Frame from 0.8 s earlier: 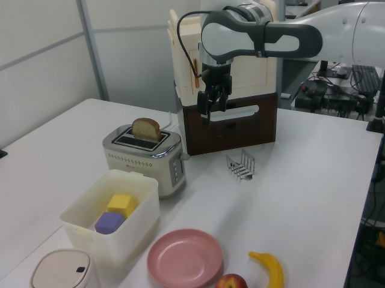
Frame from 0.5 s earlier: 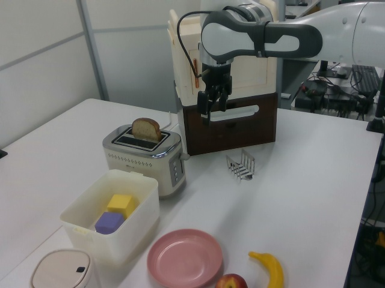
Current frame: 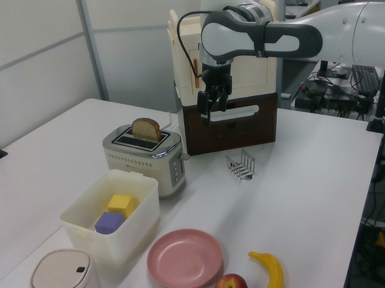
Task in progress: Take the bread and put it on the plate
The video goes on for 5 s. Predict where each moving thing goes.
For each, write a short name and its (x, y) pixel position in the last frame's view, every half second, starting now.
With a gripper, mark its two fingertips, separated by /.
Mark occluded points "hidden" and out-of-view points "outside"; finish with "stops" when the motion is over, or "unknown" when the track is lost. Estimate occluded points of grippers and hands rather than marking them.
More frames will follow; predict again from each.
gripper: (222, 111)/(207, 124) (222, 111)/(207, 124) (222, 111)/(207, 124) (222, 111)/(207, 124) (222, 111)/(207, 124) (220, 109)/(205, 122) (201, 108)/(184, 119) (183, 109)/(164, 118) (173, 116)/(154, 126) (167, 122)/(148, 132) (161, 125)/(148, 131)

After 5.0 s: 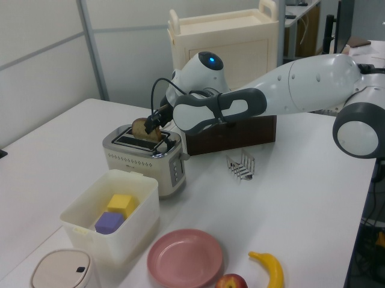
slice of bread: (147, 140) (146, 139) (144, 132) (139, 106) (142, 87) (164, 135) (167, 177) (179, 197) (190, 213) (184, 233) (182, 259)
gripper: (162, 125)/(148, 131) (156, 127)/(151, 129) (150, 121)/(146, 122) (146, 91)/(142, 91) (153, 73)/(149, 73) (169, 115)/(165, 116) (167, 154)/(163, 156) (177, 180)/(174, 183) (184, 191)/(181, 195) (183, 203)/(178, 210) (179, 210)/(174, 221)

